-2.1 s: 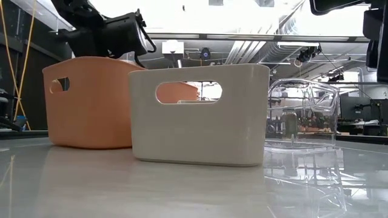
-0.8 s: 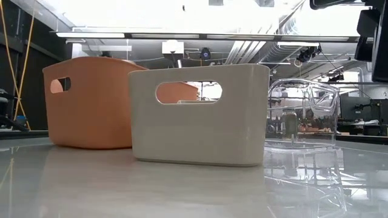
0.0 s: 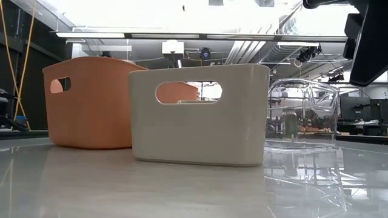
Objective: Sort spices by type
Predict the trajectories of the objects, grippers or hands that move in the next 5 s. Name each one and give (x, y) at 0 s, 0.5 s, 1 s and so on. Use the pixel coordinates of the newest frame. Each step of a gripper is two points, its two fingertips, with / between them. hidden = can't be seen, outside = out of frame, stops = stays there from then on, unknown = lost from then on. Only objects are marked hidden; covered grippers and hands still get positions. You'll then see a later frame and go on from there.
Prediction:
glass spice jar with dark green label: hidden hidden hidden hidden hidden (194, 30) (193, 83) (196, 109) (199, 112) stops
robot's left gripper: outside outside outside outside outside (196, 21)/(195, 9) (202, 101)/(198, 101) (202, 104)/(195, 105) (205, 77)/(196, 72) (176, 17)/outside (143, 19)/outside
robot's right gripper: (356, 86)/(356, 86) (344, 85)/(344, 85) (346, 86)/(346, 86) (348, 86)/(348, 86) outside (350, 22)/(350, 22) (336, 29)/(336, 29) (330, 33)/(330, 33) (331, 33)/(331, 33) (283, 52)/(283, 52) (271, 68)/(271, 68)

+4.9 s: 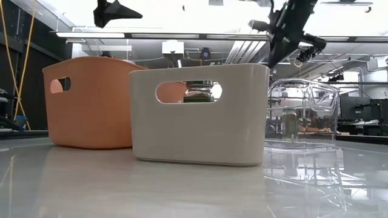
green-labelled jar of tan spice: (290, 124) (290, 124) (290, 124) (290, 124) (275, 88) (251, 37) (236, 35) (232, 84) (226, 109) (223, 112) (222, 112)
beige plastic bin: (199, 115) (199, 115) (199, 115) (199, 115) (199, 115) (199, 115) (199, 115) (199, 115) (204, 115) (207, 116) (207, 116)
robot's left gripper: (143, 16)/outside (149, 13)/outside (146, 18)/outside (146, 20)/(156, 1) (145, 14)/outside outside outside outside outside outside outside
robot's right gripper: (269, 67)/(269, 67) (277, 86)/(286, 85) (276, 106)/(291, 107) (280, 121)/(296, 119) (286, 118)/(296, 117) (241, 8)/(244, 22) (231, 26)/(232, 44) (227, 74)/(224, 83) (231, 94)/(227, 99) (234, 85)/(230, 91) (244, 53)/(240, 60)

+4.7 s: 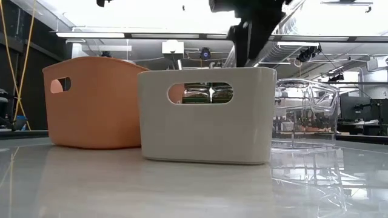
robot's left gripper: outside outside (111, 16)/(111, 16) (112, 28)/(112, 28) stops
robot's right gripper: (251, 63)/(241, 71) (245, 56)/(245, 60) (263, 60)/(263, 60) (275, 53)/(275, 53) (283, 47)/(283, 47) (299, 49)/(299, 49) (306, 82)/(306, 82) stops

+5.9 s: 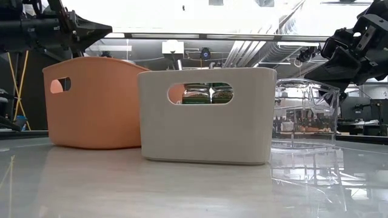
robot's left gripper: (112, 30)/(112, 30) (104, 25)/(104, 25) (90, 45)/(90, 45) stops
robot's right gripper: (306, 84)/(306, 84) (306, 84)/(306, 84) (305, 82)/(305, 82) (305, 81)/(305, 81) (305, 80)/(305, 80) (305, 80)/(305, 80) (309, 77)/(309, 77) (312, 47)/(312, 47) (312, 49)/(312, 49) stops

